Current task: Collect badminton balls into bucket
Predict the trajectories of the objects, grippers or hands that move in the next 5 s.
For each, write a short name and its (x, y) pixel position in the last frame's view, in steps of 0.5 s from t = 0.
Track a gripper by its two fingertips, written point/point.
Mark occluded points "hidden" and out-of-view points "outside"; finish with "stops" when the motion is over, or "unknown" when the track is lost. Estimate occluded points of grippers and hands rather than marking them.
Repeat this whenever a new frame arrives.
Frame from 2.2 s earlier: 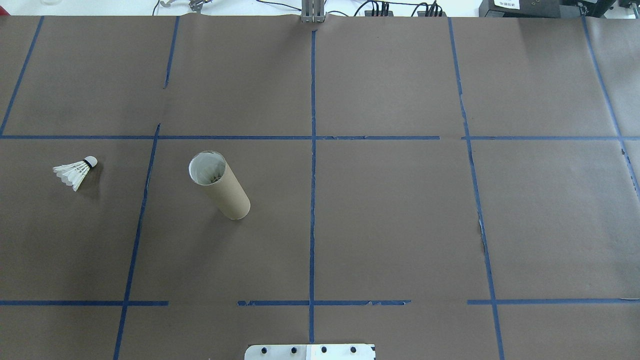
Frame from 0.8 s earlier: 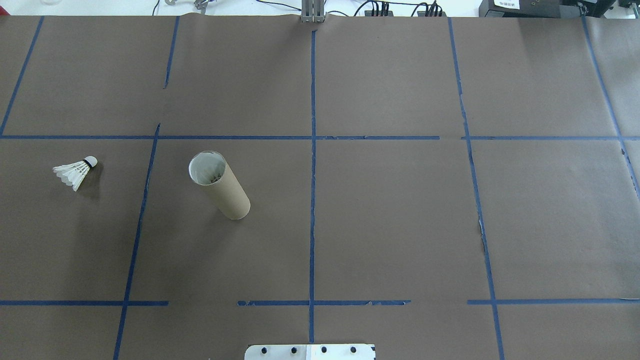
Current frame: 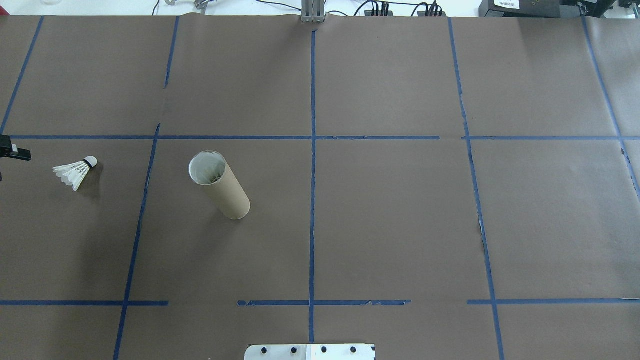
white shuttlecock: (76, 173) (76, 173) (76, 173) (76, 173) (76, 173) (77, 173) (80, 175) (80, 178) (75, 170) (78, 165) (71, 159)
black robot gripper: (30, 156)/(2, 178) (55, 165)/(30, 185) (63, 164)/(42, 187) (71, 161)/(54, 187) (82, 162)/(67, 187) (87, 164)/(73, 183) (86, 170)/(77, 179) (86, 172)/(79, 178) (79, 163)/(75, 169) (84, 157)/(79, 163) (77, 152)/(73, 157)

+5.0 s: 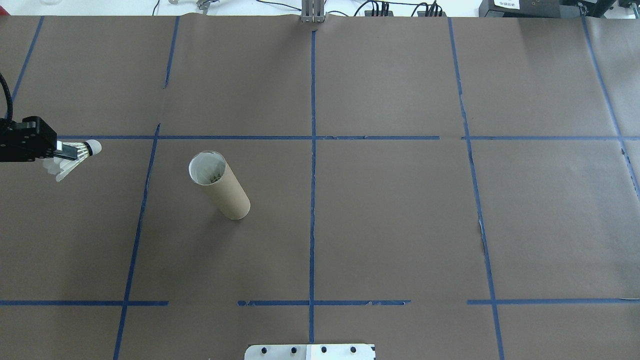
white shuttlecock: (71, 159) (87, 135) (116, 104) (132, 90) (146, 92) (177, 135) (190, 150) hidden hidden hidden (207, 168)
black robot gripper: (77, 152)/(73, 157) (97, 129)/(92, 133) (131, 99)/(124, 102) (148, 86)/(140, 89) (159, 91)/(150, 94) (188, 135)/(180, 138) (203, 153)/(195, 156) (211, 161)/(203, 164) (216, 165)/(203, 170) (221, 163)/(198, 171) (218, 142)/(190, 152)

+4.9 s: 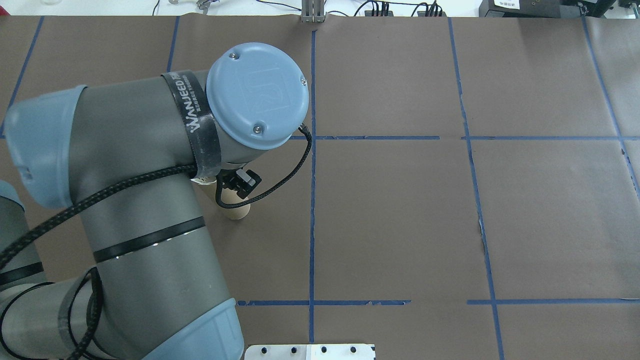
black robot gripper: (222, 154)/(194, 164) (192, 93)/(164, 102) (121, 42)/(95, 49) (72, 27)/(47, 32) outside outside outside outside outside outside outside

